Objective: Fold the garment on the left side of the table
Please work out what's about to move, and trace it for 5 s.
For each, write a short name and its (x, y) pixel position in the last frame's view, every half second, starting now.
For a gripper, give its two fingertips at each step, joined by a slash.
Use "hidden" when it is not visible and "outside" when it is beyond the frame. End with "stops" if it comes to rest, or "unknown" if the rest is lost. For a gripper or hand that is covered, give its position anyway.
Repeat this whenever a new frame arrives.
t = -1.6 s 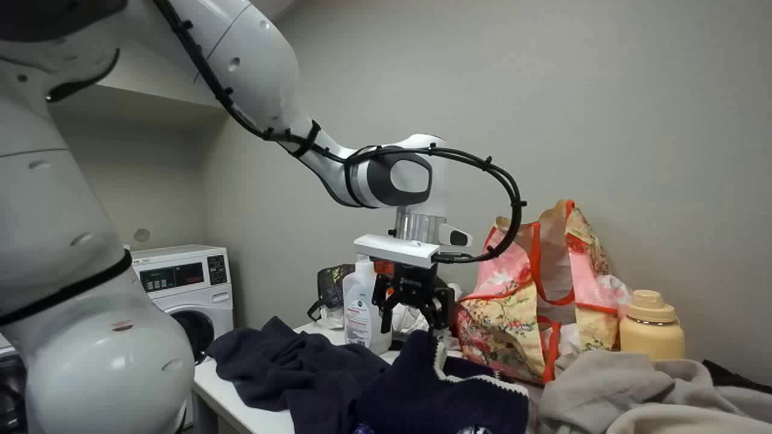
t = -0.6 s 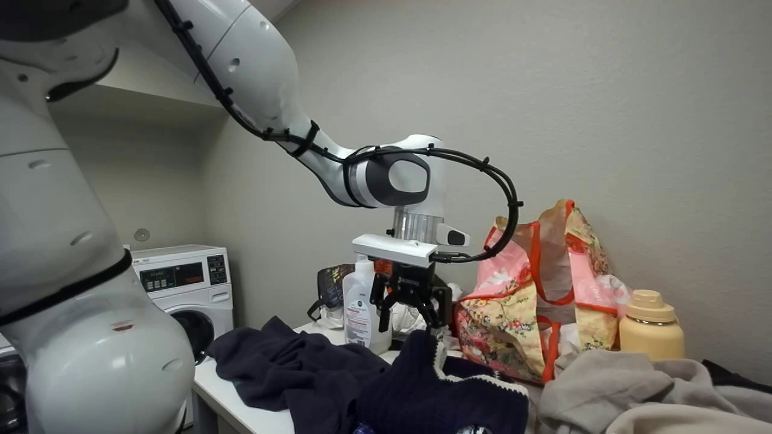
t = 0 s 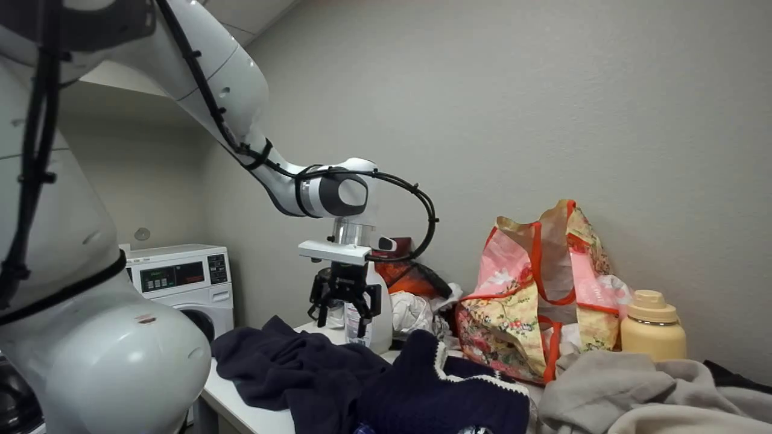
gripper: (361, 336)/(324, 327) (312, 329)/(282, 320) (274, 333)/(247, 321) (275, 331)/(247, 318) (266, 330)/(237, 319) (253, 328)/(222, 321) (252, 335)/(223, 328) (233, 331)/(204, 325) (228, 338)/(199, 335) (231, 340)/(203, 339) (233, 345)/(206, 346)

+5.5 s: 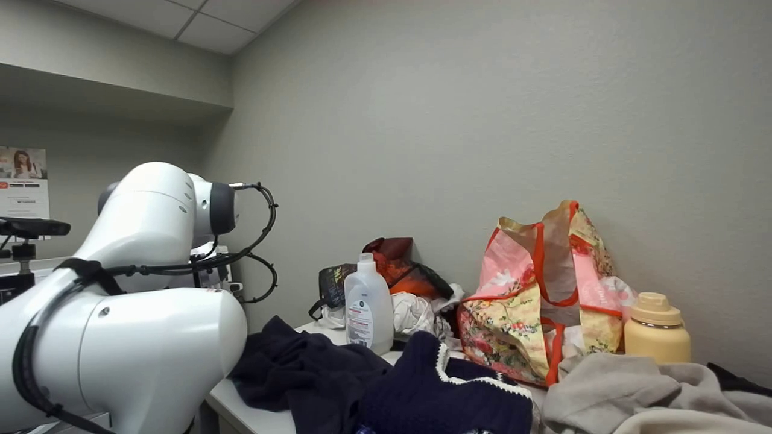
gripper: (231, 349)/(213, 353) (226, 349)/(222, 350) (232, 346)/(229, 346) (241, 334)/(239, 333) (231, 323)/(229, 322) (252, 324)/(250, 322) (272, 317)/(270, 315) (278, 315)/(276, 313) (288, 326)/(286, 324) (306, 324)/(304, 323) (307, 325)/(305, 324)

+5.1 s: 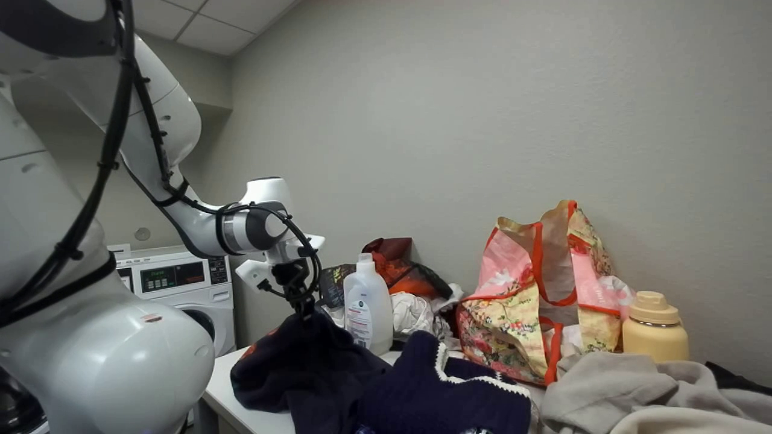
gripper: (308, 325)/(306, 324) (316, 321)/(315, 320) (322, 320)/(320, 319) (320, 320)/(319, 319) (321, 323)/(320, 322) (342, 331)/(341, 330) (359, 345)/(358, 344) (361, 366)/(360, 365) (360, 385)/(360, 383) (359, 395)/(358, 389) (363, 381)/(361, 369)

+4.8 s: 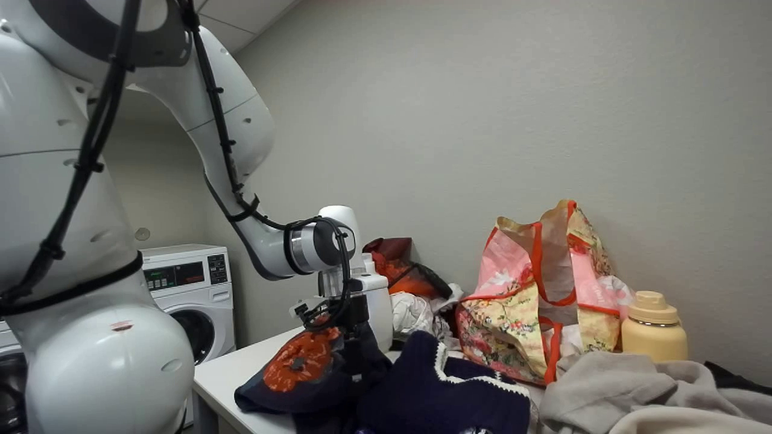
gripper: (360, 393)/(359, 382) (363, 361)/(362, 352) (359, 338)/(356, 327) (359, 343)/(355, 329) (355, 346)/(350, 332) (370, 364)/(364, 350) (381, 363)/(375, 349) (389, 354)/(384, 340) (373, 325)/(370, 312) (340, 323)/(333, 311) (329, 350)/(321, 337)

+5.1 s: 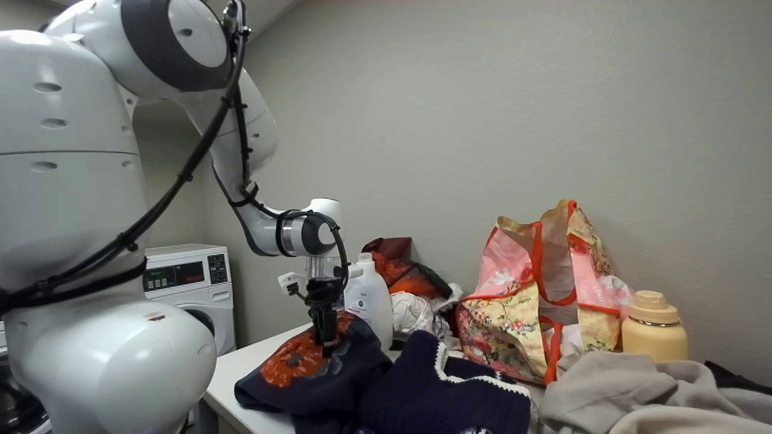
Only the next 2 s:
gripper: (327, 356)/(319, 343) (323, 371)/(314, 357) (325, 368)/(317, 355) (322, 340)/(315, 330) (314, 316)/(306, 310)

